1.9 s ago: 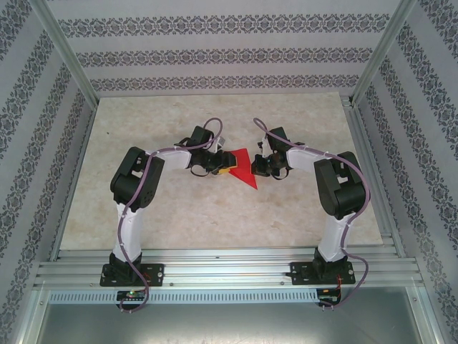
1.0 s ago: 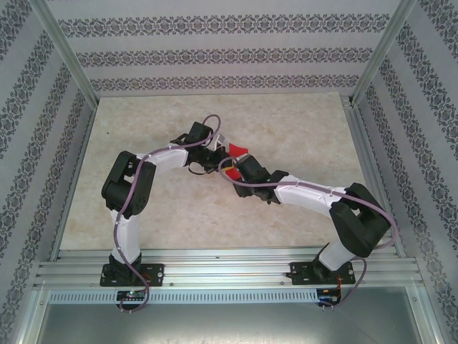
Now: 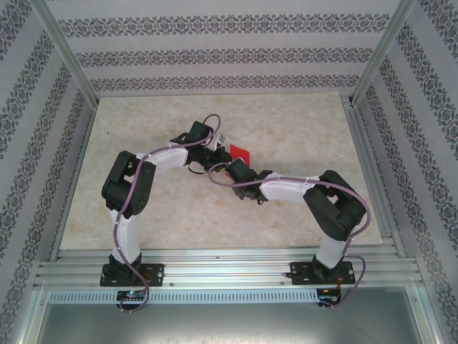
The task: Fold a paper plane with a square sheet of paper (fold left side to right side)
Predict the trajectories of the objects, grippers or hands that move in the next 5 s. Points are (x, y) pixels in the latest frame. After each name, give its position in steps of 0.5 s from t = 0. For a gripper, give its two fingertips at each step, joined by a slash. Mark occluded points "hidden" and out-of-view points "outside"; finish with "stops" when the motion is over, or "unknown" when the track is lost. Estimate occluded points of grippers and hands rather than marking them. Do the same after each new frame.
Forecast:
robot's left gripper: (232, 167)/(234, 166) (219, 163)/(229, 156) (224, 168)/(232, 164) (239, 171)/(245, 168) stops
robot's right gripper: (243, 185)/(246, 183) (245, 184)/(245, 184) (249, 184)/(249, 184) (248, 181)/(248, 181) (246, 181)/(249, 181) (248, 165)/(254, 166) (246, 164)/(251, 165) (245, 168)/(247, 169) (243, 170)/(244, 170) (240, 172)/(247, 171) (244, 184)/(252, 182)

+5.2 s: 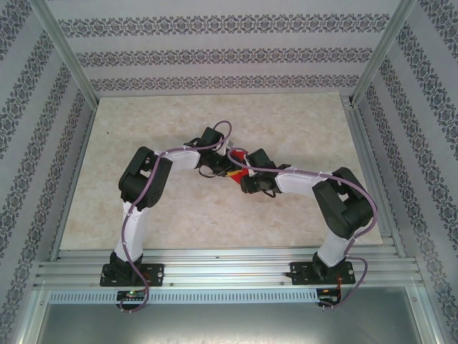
robot's right gripper: (244, 185)/(251, 184) (246, 184)/(246, 184) (247, 183)/(247, 183) (246, 182)/(246, 182) (244, 182)/(244, 182) (244, 182)/(244, 182) (243, 181)/(246, 182) (244, 175)/(246, 176) (240, 180)/(242, 181) stops

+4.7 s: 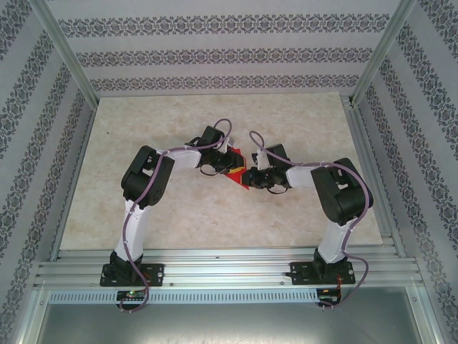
robot's left gripper: (240, 169)/(244, 166) (240, 169)/(244, 166) (223, 151)/(229, 147) (229, 138)/(236, 138) (227, 152)/(234, 151) (241, 166)/(247, 166) (241, 167)/(247, 167) (238, 167)/(244, 167) (235, 168)/(241, 167) stops
robot's right gripper: (241, 182)/(243, 182) (242, 181)/(244, 182) (242, 182)/(244, 182) (242, 182)/(244, 182) (242, 182)/(244, 183) (242, 182)/(244, 183) (242, 182)/(244, 183) (243, 183)/(244, 183) (243, 182)/(244, 182) (244, 185)/(246, 185) (250, 187)/(252, 188)

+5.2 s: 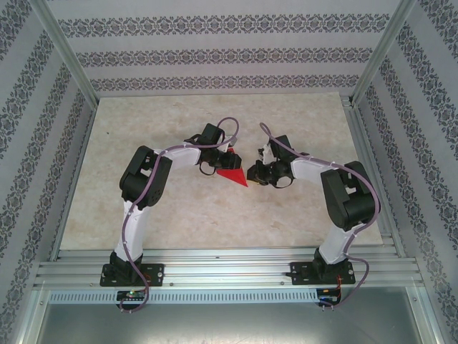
robot's left gripper: (234, 167)/(240, 166) (234, 167)/(240, 166) (229, 161)/(235, 159) (241, 167)/(245, 166) (235, 169)/(239, 168) (228, 164)/(232, 162) (215, 151)/(220, 149) (213, 153)/(218, 151) (235, 162)/(240, 161) (218, 153)/(224, 151) (206, 149)/(214, 145)

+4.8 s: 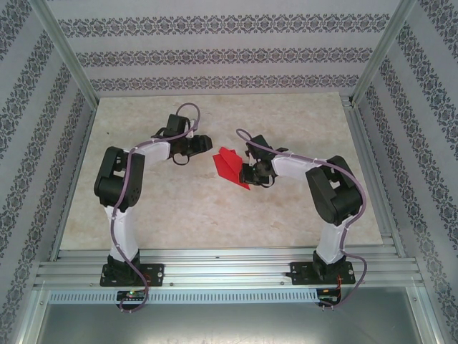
red folded paper: (230, 166) (233, 168) (235, 167) (235, 163) (238, 150) (243, 131) (248, 131) (243, 146) (243, 164) (243, 176) (242, 177)
robot's left gripper: (203, 149)/(211, 146) (221, 158)/(229, 154) (229, 159)/(235, 156) (235, 155)/(236, 155) (238, 125)/(239, 125) (243, 120)/(243, 120) (233, 122)/(236, 121) (181, 123)/(192, 120) (155, 151)/(169, 143) (193, 166)/(204, 161) (231, 169)/(239, 165)
robot's right gripper: (241, 181)/(245, 182) (257, 167)/(265, 169) (259, 173)/(267, 175) (258, 172)/(266, 175) (255, 157)/(265, 164) (245, 151)/(247, 154) (250, 154)/(250, 154) (257, 166)/(257, 166) (252, 179)/(254, 177) (240, 179)/(256, 173) (262, 175)/(277, 177)

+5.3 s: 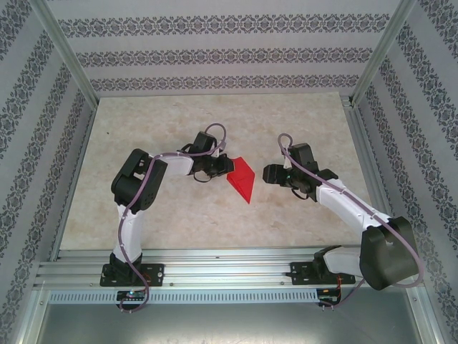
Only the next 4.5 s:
robot's left gripper: (233, 171)/(234, 170) (229, 173)/(229, 173) (226, 175)/(226, 175) (227, 174)/(227, 174) (226, 177)/(226, 177) (220, 167)/(228, 165) (224, 168)/(233, 166) (239, 187)/(244, 184) stops
robot's right gripper: (265, 174)/(280, 176) (256, 179)/(269, 181) (244, 174)/(254, 179) (241, 175)/(248, 180) (243, 178)/(245, 180) (245, 174)/(245, 174) (254, 180)/(254, 180) (253, 181)/(253, 181) (248, 184)/(252, 186) (248, 189)/(248, 190)

